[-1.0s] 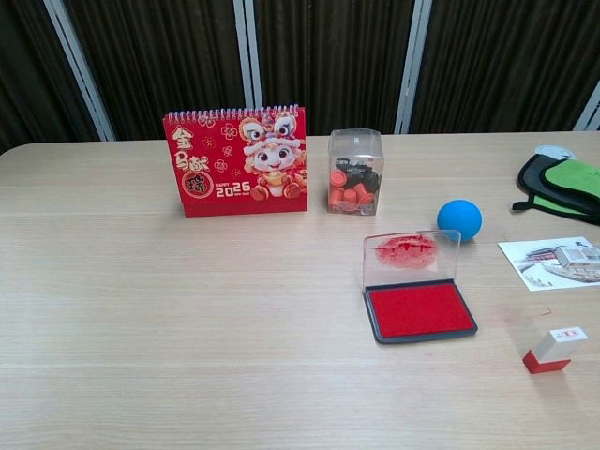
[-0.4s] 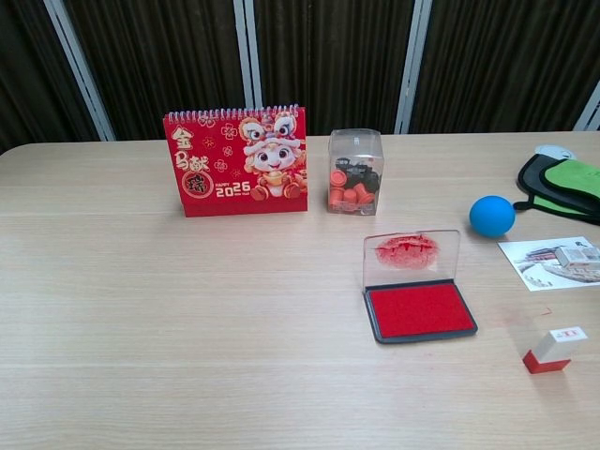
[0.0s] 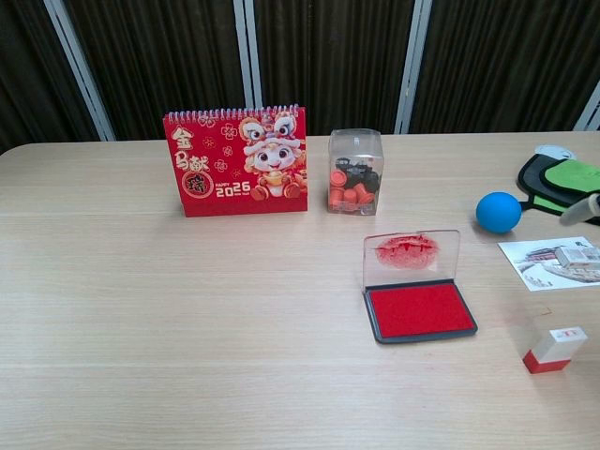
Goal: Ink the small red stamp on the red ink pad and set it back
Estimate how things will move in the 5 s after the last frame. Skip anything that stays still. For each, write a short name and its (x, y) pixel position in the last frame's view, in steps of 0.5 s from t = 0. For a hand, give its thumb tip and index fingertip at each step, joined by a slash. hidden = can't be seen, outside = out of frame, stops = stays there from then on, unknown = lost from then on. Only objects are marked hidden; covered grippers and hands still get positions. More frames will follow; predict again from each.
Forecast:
small red and white stamp: (554, 351) (554, 351) (554, 351) (554, 351) (538, 324) (487, 281) (438, 283) (432, 298) (434, 304) (435, 294) (496, 259)
blue ball: (498, 212) (486, 201) (473, 189) (476, 197) (482, 210) (489, 217) (491, 214) (491, 205) (501, 196) (495, 202) (487, 210)
robot hand: (598, 277)/(562, 221) (588, 340)/(542, 292) (567, 348)/(535, 315) (561, 347)/(539, 325) (542, 319)/(530, 303) (488, 275)/(480, 261) (438, 277)/(432, 264) (433, 295)/(425, 281) (432, 301)/(424, 287) (433, 291)/(427, 276) (499, 255)/(489, 240)

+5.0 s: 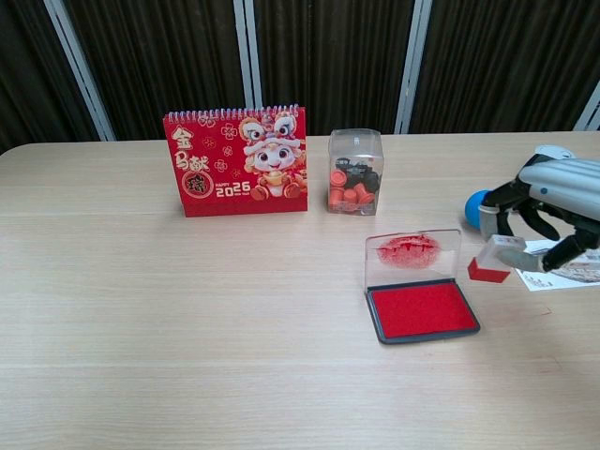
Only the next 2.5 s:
small red and white stamp: (496, 259) (542, 286) (544, 300) (552, 305) (547, 295) (547, 292)
blue ball: (487, 210) (497, 215) (502, 207) (498, 199) (491, 203) (498, 210)
robot hand: (499, 255)/(489, 240) (544, 283)/(535, 268) (548, 298)/(537, 282) (557, 313)/(543, 285) (555, 297)/(542, 269) (591, 220)/(553, 178)

